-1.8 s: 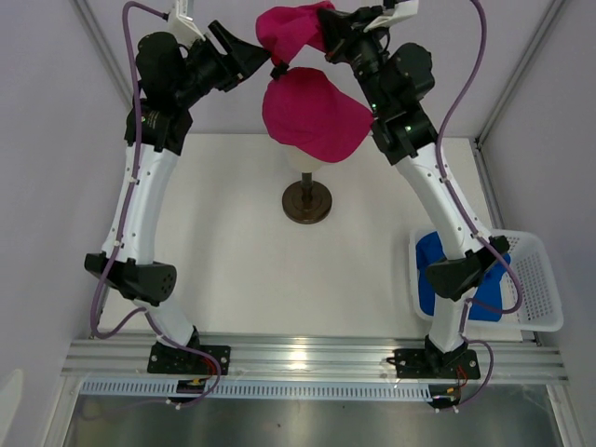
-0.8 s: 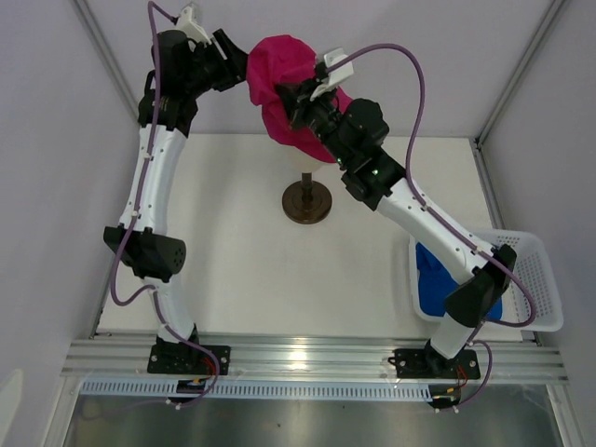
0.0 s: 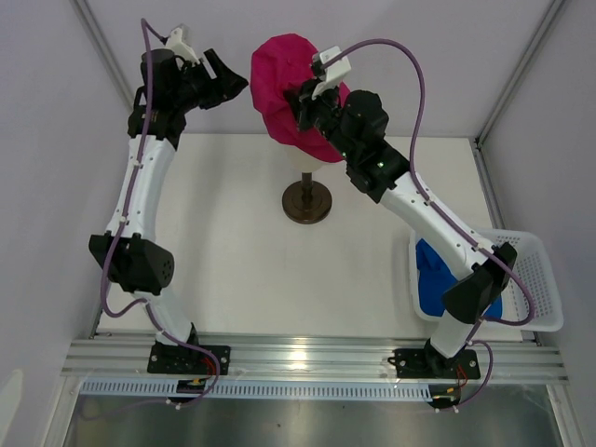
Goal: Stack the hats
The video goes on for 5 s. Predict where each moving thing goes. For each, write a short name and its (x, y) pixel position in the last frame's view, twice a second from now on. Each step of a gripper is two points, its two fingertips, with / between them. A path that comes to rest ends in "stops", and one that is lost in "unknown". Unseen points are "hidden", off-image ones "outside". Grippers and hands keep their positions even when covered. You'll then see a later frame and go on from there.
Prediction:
pink cap: (294, 86) (294, 87) (295, 87) (297, 87) (300, 89) (311, 91) (309, 91) stops
robot's left gripper: (227, 89)/(246, 81) (241, 79)/(254, 71) (255, 84)/(265, 77) (268, 81)/(269, 80) (247, 82)/(247, 82) (257, 96)/(257, 96) stops
robot's right gripper: (284, 92)/(284, 92) (279, 96)/(279, 96) (282, 93)/(282, 93) (288, 91)/(288, 91) (287, 104)/(311, 91) (355, 86)/(383, 86) (364, 102)/(383, 112) (371, 100)/(392, 108) (365, 93)/(385, 100) (357, 97)/(371, 103) (362, 89)/(362, 89)

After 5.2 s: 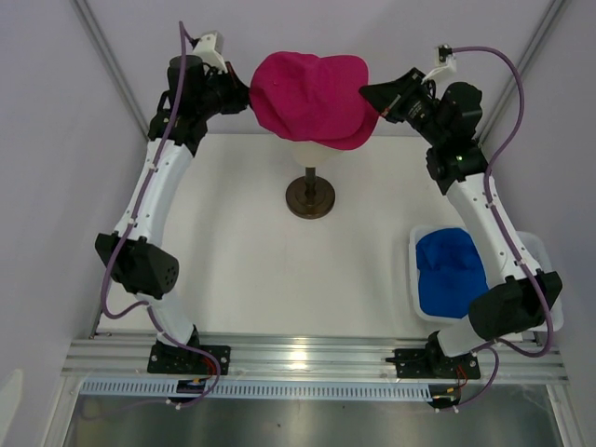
pink cap: (308, 95) (312, 80) (316, 88) (316, 97) (318, 100) stops
robot's left gripper: (253, 92)/(253, 92) (245, 69)/(245, 69) (253, 89)/(253, 89) (258, 114)/(258, 114) (261, 112)/(261, 112) (243, 111)/(262, 108) (175, 78)/(212, 73) (192, 130)/(224, 125) (214, 177)/(242, 176) (248, 200)/(275, 204) (247, 209)/(275, 215)
robot's right gripper: (363, 88)/(363, 88) (373, 80)/(373, 80) (374, 87)/(374, 87) (371, 99)/(371, 99) (375, 110)/(375, 110) (372, 116)/(388, 127) (480, 150)/(511, 173) (457, 244)/(475, 273) (441, 249)/(459, 275) (453, 243)/(472, 271) (446, 261)/(463, 288)

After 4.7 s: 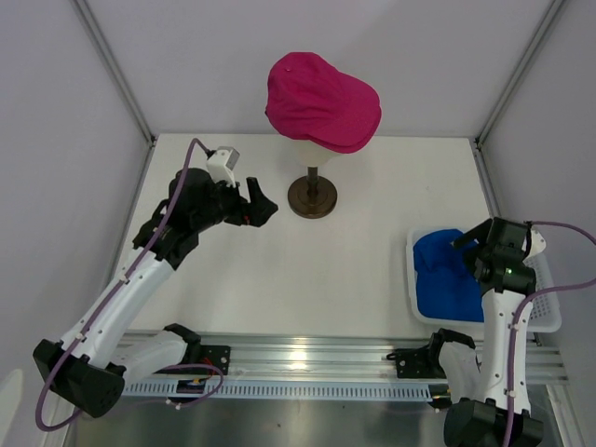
blue cap: (459, 274) (455, 269) (455, 247) (436, 202) (403, 201) (385, 221) (384, 221) (384, 220) (386, 225) (395, 240) (400, 250)
robot's left gripper: (249, 202)/(276, 206) (244, 209)/(273, 214) (244, 210)/(272, 215) (275, 185)/(297, 190) (279, 191)/(302, 191) (304, 222)/(322, 218) (319, 220)/(333, 218) (341, 219)/(352, 219) (351, 218)/(351, 218) (356, 223)/(356, 223) (357, 230)/(357, 230)
robot's right gripper: (458, 245)/(478, 274) (442, 261)/(455, 281) (452, 258)/(452, 258) (455, 199)/(455, 199) (409, 205)/(409, 205) (400, 220)/(400, 220) (398, 219)/(398, 219) (397, 218)/(397, 218) (398, 222)/(398, 222) (424, 240)/(424, 240) (427, 241)/(447, 264)

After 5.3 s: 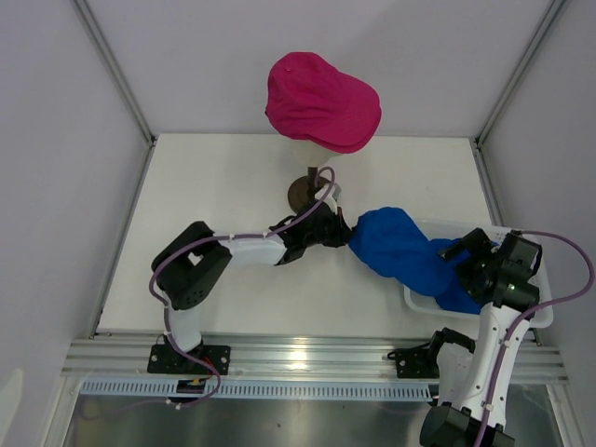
blue cap: (399, 250) (397, 249) (394, 241) (392, 220) (389, 190) (372, 120) (344, 61) (316, 66) (315, 80) (313, 81) (310, 87)
robot's left gripper: (353, 235)/(353, 235) (353, 242)/(353, 242) (355, 240)/(355, 240) (353, 240)/(353, 240) (333, 202)/(333, 202) (302, 130)/(302, 130) (246, 42)/(246, 42) (233, 63)/(233, 63) (237, 93)/(237, 93) (234, 90)/(234, 90) (232, 90)/(232, 90)
robot's right gripper: (439, 253)/(459, 280) (428, 262)/(443, 291) (427, 250)/(436, 271) (432, 247)/(432, 247) (437, 191)/(437, 191) (442, 154)/(442, 154) (406, 92)/(406, 92) (383, 87)/(383, 87) (379, 98)/(379, 98) (380, 97)/(380, 97) (373, 114)/(373, 114)

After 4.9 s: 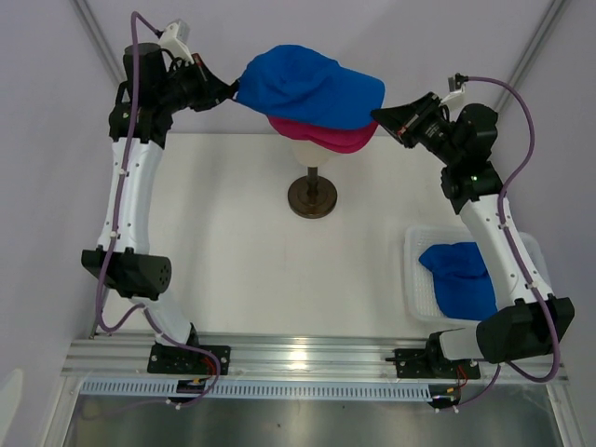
blue cap: (310, 88) (310, 87) (318, 86) (317, 86) (314, 87) (314, 87) (313, 87) (312, 87) (309, 86) (305, 84) (307, 75)
robot's left gripper: (231, 90)/(231, 90) (234, 82)/(234, 82) (254, 81)/(254, 81) (256, 90)/(256, 90) (256, 91)/(257, 90) (255, 91)/(257, 90) (256, 87)/(258, 87) (256, 87)/(258, 86) (255, 87)/(258, 86) (253, 88)/(257, 87) (233, 79)/(238, 78)
robot's right gripper: (375, 112)/(375, 112) (368, 118)/(368, 118) (372, 120)/(372, 120) (362, 116)/(371, 122) (375, 82)/(389, 88) (373, 84)/(387, 91) (371, 91)/(382, 99) (368, 93)/(377, 100) (360, 96)/(361, 97) (357, 87)/(357, 87) (359, 75)/(359, 75)

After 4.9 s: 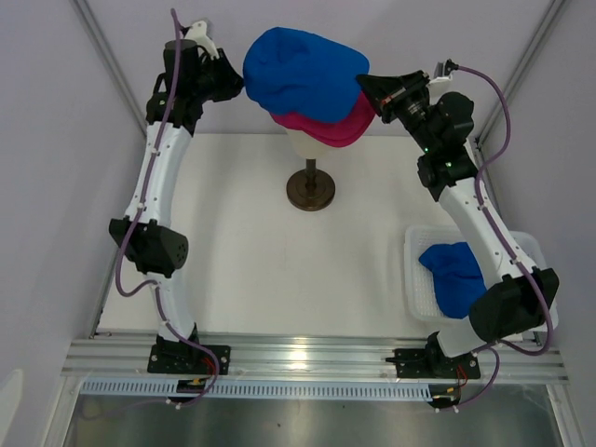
blue cap: (305, 75) (315, 73) (321, 80) (319, 84) (319, 85) (319, 89) (316, 91) (311, 88) (310, 83) stops
robot's left gripper: (239, 83)/(244, 82) (226, 63)/(231, 62) (234, 69)/(240, 68) (248, 69)/(259, 66) (269, 75)/(271, 75) (267, 89)/(267, 89) (258, 95)/(258, 95) (252, 100)/(252, 100) (221, 100)/(249, 101) (161, 110)/(200, 105) (187, 161)/(222, 157)
robot's right gripper: (358, 77)/(358, 77) (367, 77)/(367, 77) (380, 95)/(380, 95) (375, 99)/(375, 99) (373, 100)/(373, 100) (375, 104)/(375, 104) (375, 100)/(375, 100) (373, 97)/(374, 97) (405, 102)/(417, 114) (481, 184)/(501, 213) (448, 252)/(460, 280)

